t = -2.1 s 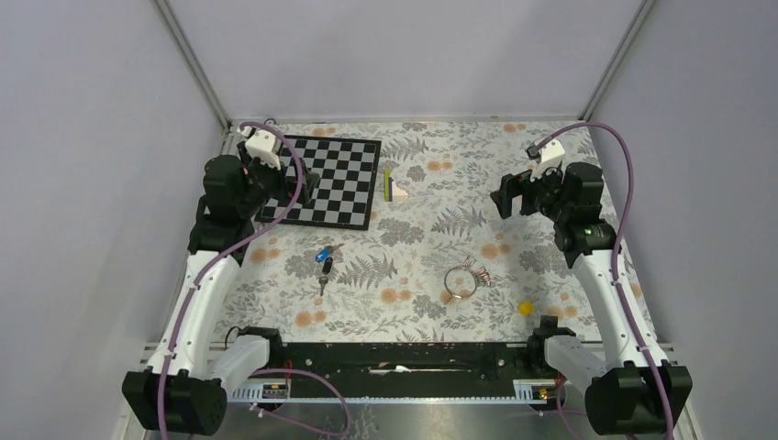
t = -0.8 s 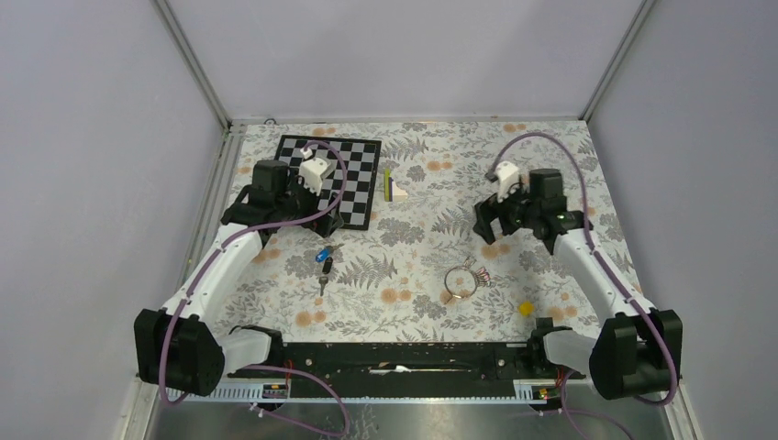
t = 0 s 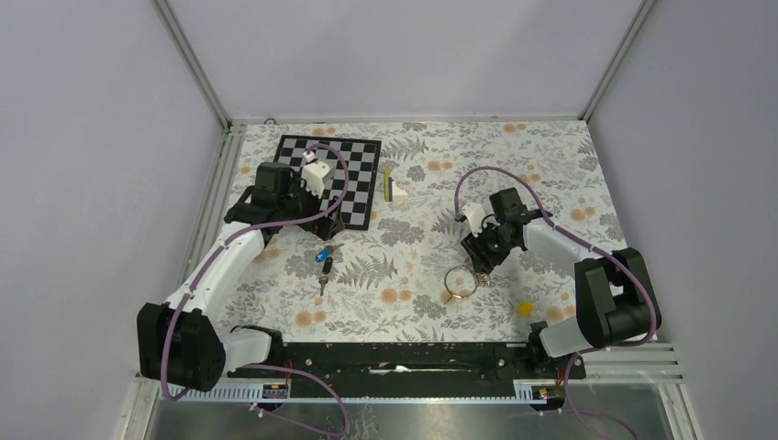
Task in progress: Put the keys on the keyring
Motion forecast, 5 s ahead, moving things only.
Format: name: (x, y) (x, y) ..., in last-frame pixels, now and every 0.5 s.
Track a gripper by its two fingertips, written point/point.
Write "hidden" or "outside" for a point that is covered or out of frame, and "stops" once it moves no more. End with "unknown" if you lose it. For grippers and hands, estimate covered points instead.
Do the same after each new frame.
large metal keyring with clips: (464, 281) (464, 281) (464, 281) (464, 281) (462, 282) (462, 282) (462, 282) (464, 281) (469, 277) (439, 250) (410, 241)
robot's left gripper: (317, 209)/(343, 226) (317, 209)/(343, 226) (317, 209)/(343, 226) (317, 209)/(343, 227) (317, 211)/(343, 229) (318, 212)/(344, 229) (319, 212)/(344, 230) (319, 212)/(344, 230) (319, 213)/(344, 230) (351, 205)/(371, 225) (399, 196)/(404, 205)
robot's right gripper: (476, 270)/(485, 258) (475, 265)/(484, 255) (472, 265)/(479, 254) (464, 265)/(469, 255) (445, 259)/(448, 253) (451, 258)/(454, 252) (457, 259)/(460, 255) (456, 262)/(459, 258) (457, 260)/(457, 260) (432, 236)/(432, 236) (411, 226)/(411, 226)

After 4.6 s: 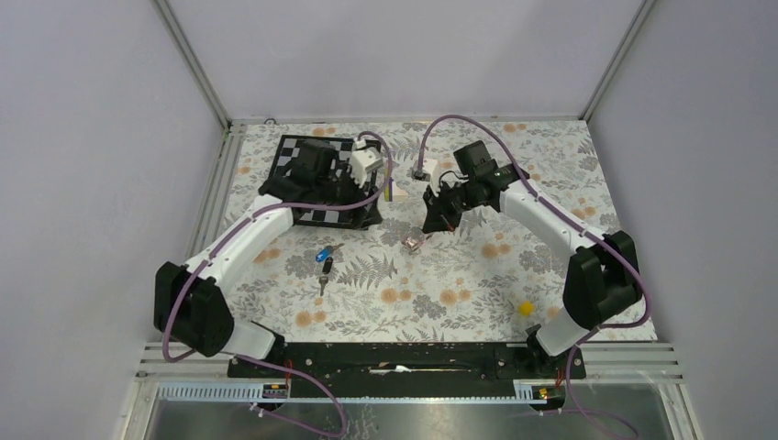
large metal keyring with clips: (418, 241) (407, 242) (416, 244) (422, 247) (413, 246) (406, 246) (408, 246) (412, 249) (418, 265) stops
robot's left gripper: (367, 201)/(382, 219) (403, 199)/(406, 207) (406, 208)/(408, 214) (405, 212)/(407, 220) (406, 215)/(408, 220) (408, 217)/(408, 221) (409, 221)/(409, 222) (408, 222)/(408, 222) (409, 222)/(409, 222) (396, 216)/(401, 227) (362, 228)/(372, 241)
robot's right gripper: (424, 231)/(424, 231) (409, 225)/(409, 225) (407, 224)/(407, 224) (407, 225)/(407, 225) (407, 225)/(407, 225) (407, 225)/(407, 225) (407, 225)/(407, 225) (408, 227)/(408, 227) (409, 225)/(409, 222) (426, 239)/(429, 232) (409, 254)/(414, 245)

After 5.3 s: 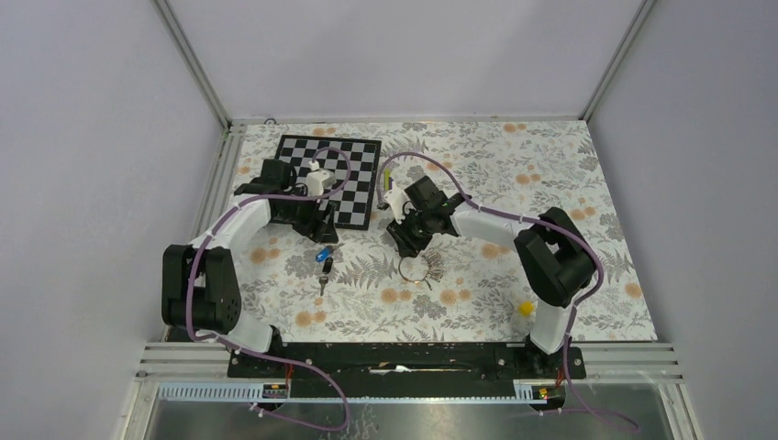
large metal keyring with clips: (418, 267) (418, 267) (419, 266) (386, 246) (418, 236) (417, 239) (411, 238) (403, 235) (407, 233) (413, 239) (418, 240)
robot's left gripper: (322, 230)/(338, 240) (317, 228)/(334, 237) (318, 228)/(335, 238) (337, 217)/(349, 228) (384, 197)/(386, 211) (396, 203)/(398, 210) (400, 206)/(401, 209) (402, 209)/(402, 209) stops
robot's right gripper: (401, 255)/(407, 247) (396, 255)/(401, 249) (398, 252)/(398, 252) (392, 233)/(392, 233) (393, 217)/(393, 217) (397, 215)/(397, 215) (400, 213)/(400, 213) stops

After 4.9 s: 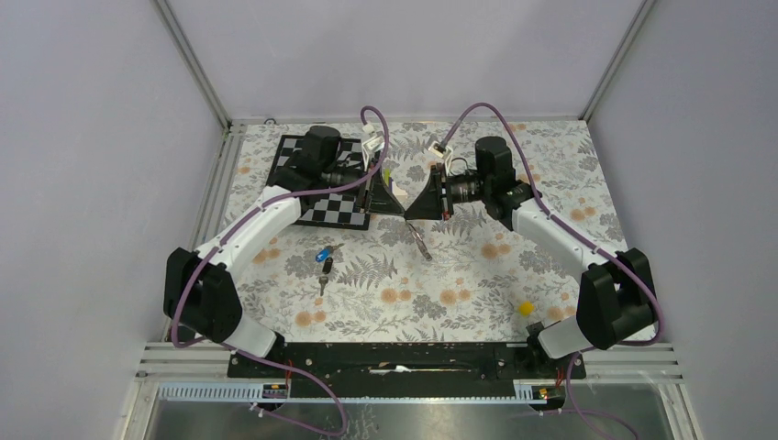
large metal keyring with clips: (418, 239) (417, 241) (407, 239) (408, 241) (412, 240) (410, 233) (409, 227) (411, 223) (417, 223) (418, 215) (414, 221)
robot's left gripper: (404, 211)/(404, 211) (408, 213)/(408, 213) (408, 214)/(408, 214) (408, 214)/(408, 215) (404, 211)/(406, 218) (405, 207)/(409, 220) (414, 201)/(416, 205) (415, 204)/(417, 207) (421, 206)/(422, 207) (422, 206)/(422, 206) (419, 214)/(419, 214)
robot's right gripper: (404, 215)/(404, 215) (405, 218)/(405, 218) (406, 219)/(406, 219) (406, 219)/(406, 219) (407, 218)/(407, 218) (408, 201)/(408, 201) (410, 198)/(410, 198) (413, 193)/(413, 193) (414, 195)/(414, 195) (415, 193)/(415, 193) (418, 200)/(419, 198)

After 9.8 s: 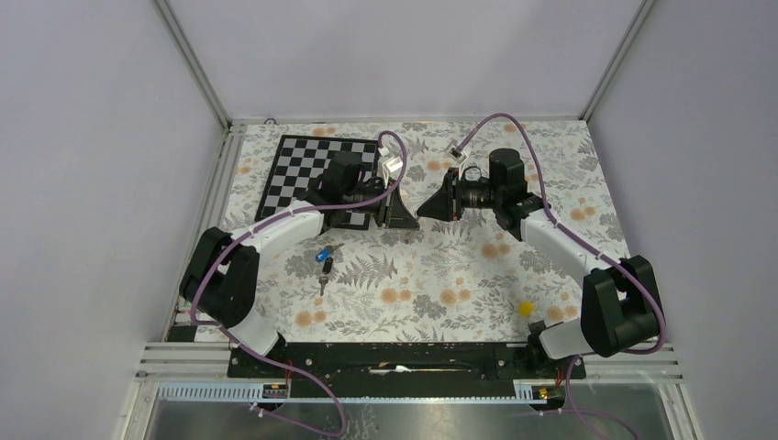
large metal keyring with clips: (411, 228) (411, 228) (411, 228) (411, 227) (412, 233) (418, 247) (420, 252) (427, 249) stops
robot's left gripper: (420, 226)/(420, 226) (419, 227)/(420, 227) (420, 225)/(420, 225) (420, 225)/(420, 225) (419, 225)/(421, 227) (404, 211)/(412, 230) (363, 199)/(378, 225) (319, 237)/(338, 255) (315, 244)/(326, 251) (324, 244)/(331, 247) (328, 245)/(330, 246)
robot's right gripper: (417, 211)/(418, 209) (417, 213)/(418, 211) (416, 214)/(417, 213) (416, 214)/(417, 214) (417, 214)/(417, 214) (417, 224)/(417, 224) (422, 233)/(422, 233) (430, 226)/(430, 226) stops

